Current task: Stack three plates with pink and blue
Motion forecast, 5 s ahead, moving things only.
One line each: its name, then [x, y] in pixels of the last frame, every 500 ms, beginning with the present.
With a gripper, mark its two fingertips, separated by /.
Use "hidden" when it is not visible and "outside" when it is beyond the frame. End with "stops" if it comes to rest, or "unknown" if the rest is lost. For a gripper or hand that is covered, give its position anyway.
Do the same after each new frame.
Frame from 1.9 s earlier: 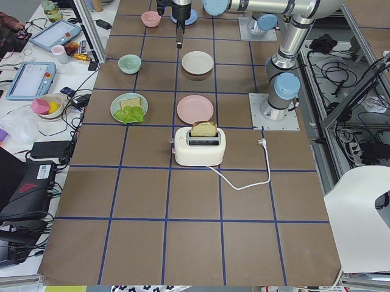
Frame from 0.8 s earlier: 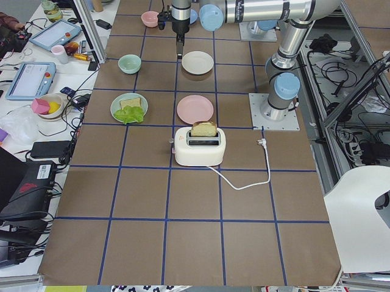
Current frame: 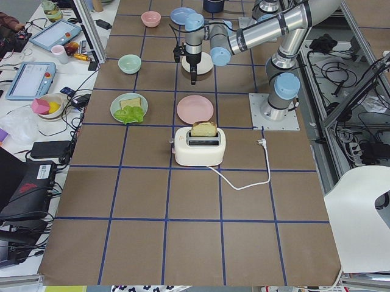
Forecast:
pink plate: [195, 109] [195, 109] [195, 109] [195, 109] [195, 109] [195, 109] [195, 109] [194, 109] [193, 106] [187, 91] [181, 76]
robot's left gripper: [194, 85]/[193, 74] [200, 92]/[199, 84] [201, 94]/[200, 89] [199, 95]/[200, 90] [198, 97]/[199, 92] [199, 98]/[199, 94] [199, 99]/[199, 95] [199, 98]/[199, 97] [196, 97]/[197, 96] [190, 84]/[190, 84] [189, 68]/[189, 68]

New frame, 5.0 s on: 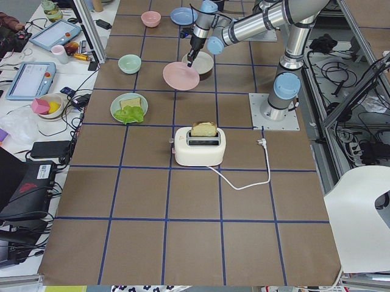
pink plate: [181, 76] [188, 68] [195, 62] [199, 58] [201, 57] [202, 56] [200, 56] [199, 58] [198, 59] stops
robot's left gripper: [189, 68]/[190, 67] [194, 56]/[194, 55] [201, 52]/[201, 52] [204, 47]/[204, 46] [206, 47]/[206, 47] [203, 44]/[203, 44] [201, 45]/[201, 45] [201, 47]/[201, 47] [201, 48]/[201, 48] stops
robot's right gripper: outside outside outside outside outside outside outside outside [183, 5]/outside [185, 10]/[183, 5] [185, 8]/[185, 8]

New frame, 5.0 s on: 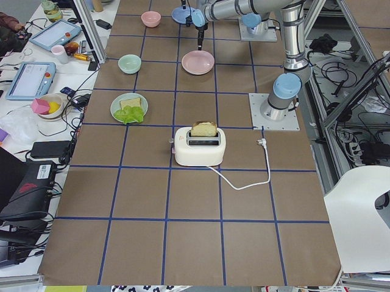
blue plate: [185, 15] [182, 12] [182, 17] [185, 28] [187, 39] [195, 50] [199, 57] [198, 60] stops
robot's left gripper: [200, 50]/[201, 48] [197, 42]/[198, 35] [194, 32]/[195, 25] [188, 37]/[189, 29] [181, 42]/[183, 32] [178, 45]/[181, 34] [182, 43]/[185, 32] [186, 43]/[189, 31] [186, 43]/[189, 31] [186, 44]/[189, 32] [190, 44]/[192, 32]
robot's right gripper: [185, 8]/[185, 8] [182, 4]/[182, 4] [179, 1]/[179, 1] [182, 9]/[182, 9] [189, 30]/[189, 30] [196, 42]/[196, 41] [200, 46]/[200, 45] [196, 44]/[196, 40] [185, 22]/[184, 12] outside outside

